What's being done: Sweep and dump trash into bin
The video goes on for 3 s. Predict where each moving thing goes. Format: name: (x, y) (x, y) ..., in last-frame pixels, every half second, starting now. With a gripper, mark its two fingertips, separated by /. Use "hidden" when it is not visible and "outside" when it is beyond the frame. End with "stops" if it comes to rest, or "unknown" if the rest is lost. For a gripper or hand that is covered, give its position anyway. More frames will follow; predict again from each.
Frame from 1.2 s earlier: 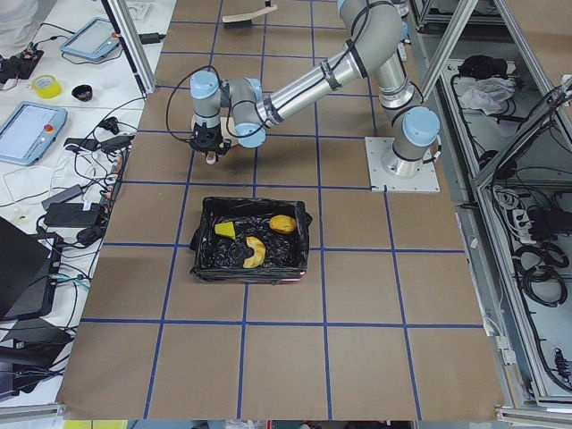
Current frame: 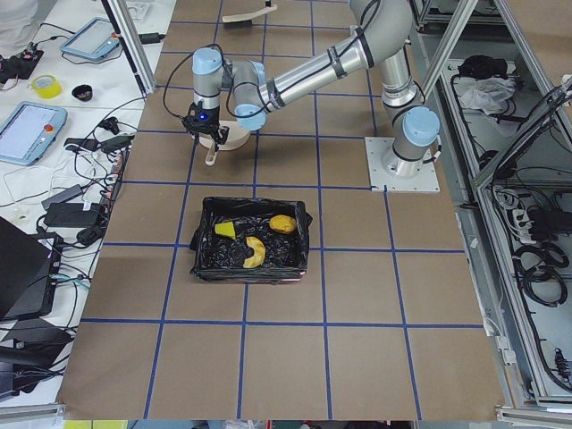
robot's left gripper: (215, 150)/(197, 144) (208, 121)/(194, 103) (219, 100)/(214, 82) (244, 89)/(243, 72) (254, 86)/(254, 68) stops

